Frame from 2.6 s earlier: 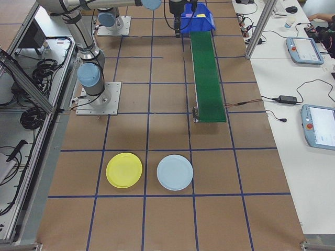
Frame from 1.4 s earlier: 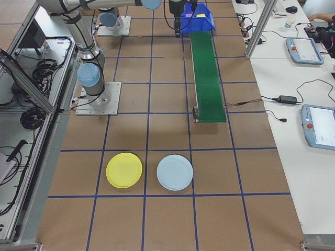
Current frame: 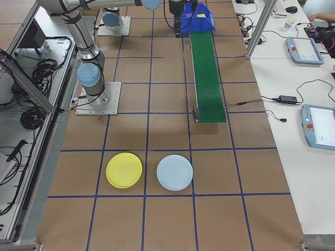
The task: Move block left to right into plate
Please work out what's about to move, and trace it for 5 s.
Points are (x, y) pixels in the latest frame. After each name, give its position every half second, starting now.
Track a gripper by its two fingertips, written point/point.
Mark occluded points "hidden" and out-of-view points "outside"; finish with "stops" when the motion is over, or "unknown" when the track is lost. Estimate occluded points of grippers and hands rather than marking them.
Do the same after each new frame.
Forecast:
purple cube: hidden hidden hidden (192, 13) hidden hidden (200, 28) (201, 31) (202, 35) (203, 39) (203, 42)
robot's left gripper: (191, 5)/(193, 12) (188, 12)/(190, 18) (190, 19)/(190, 22) (192, 18)/(193, 20) (195, 0)/(195, 2) (199, 10)/(199, 11) (201, 23)/(203, 28) (201, 23)/(204, 28) (205, 9)/(207, 15) (205, 2)/(208, 8) (204, 10)/(208, 16)

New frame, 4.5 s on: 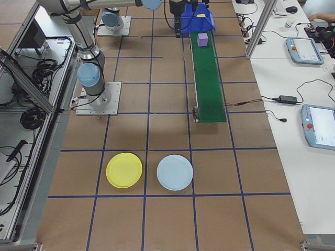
purple cube: (203, 40) (203, 43) (204, 45) (204, 49) (204, 52) (205, 55) (205, 59) hidden hidden hidden hidden
yellow cube: (201, 17) (201, 17) (201, 17) (204, 12) (207, 5) (207, 5) (202, 19) (202, 27) (202, 35) (202, 37) (203, 40)
robot's left gripper: (205, 2)/(208, 8) (204, 11)/(207, 16) (202, 19)/(205, 22) (204, 20)/(205, 22) (210, 3)/(211, 4) (209, 8)/(210, 9) (204, 23)/(205, 25) (201, 26)/(204, 30) (203, 20)/(206, 24) outside/(197, 4) outside
robot's right gripper: (179, 27)/(179, 38) (179, 27)/(179, 38) (180, 27)/(179, 38) (180, 28)/(180, 39) (183, 34)/(182, 45) (196, 50)/(195, 61) (207, 67)/(206, 80) (211, 85)/(213, 99) stops

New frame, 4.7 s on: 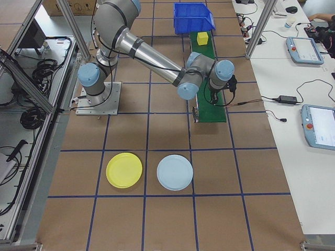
purple cube: hidden hidden hidden (209, 80) (209, 84) (210, 89) (210, 93) (210, 102) (210, 111) (210, 120) (197, 137)
yellow cube: (203, 38) (203, 41) (203, 43) (204, 45) (204, 49) (205, 52) (205, 55) (206, 59) (206, 63) (207, 66) (207, 70)
robot's right gripper: (211, 86)/(212, 101) (211, 86)/(212, 101) (211, 86)/(212, 100) (211, 86)/(212, 100) (211, 84)/(212, 99) (211, 79)/(213, 93) (209, 82)/(211, 96) (209, 92)/(210, 99) (211, 98)/(212, 103) (210, 117)/(210, 121) (183, 152)/(184, 158)

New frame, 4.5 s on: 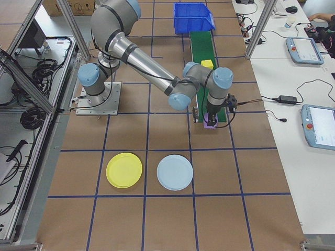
purple cube: (210, 121) (196, 138) (182, 156) (167, 174) stops
yellow cube: (207, 66) (207, 70) (208, 74) (208, 78) (209, 82) (209, 86) (210, 90) (210, 94) (209, 100) (204, 108) (199, 117)
robot's right gripper: (209, 119)/(209, 123) (181, 154)/(182, 160) (167, 164)/(168, 182) (167, 164)/(167, 182) (182, 144)/(182, 161) (203, 110)/(205, 125) (210, 88)/(212, 102) (211, 86)/(214, 99) (211, 95)/(213, 103) (210, 102)/(212, 107) (202, 111)/(203, 116)

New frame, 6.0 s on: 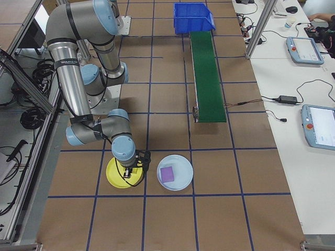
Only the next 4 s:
robot's right gripper: (132, 160)/(129, 174) (129, 158)/(126, 176) (135, 157)/(131, 175) (161, 126)/(159, 143) (177, 78)/(175, 91) (179, 43)/(176, 53) (179, 31)/(176, 41) stops

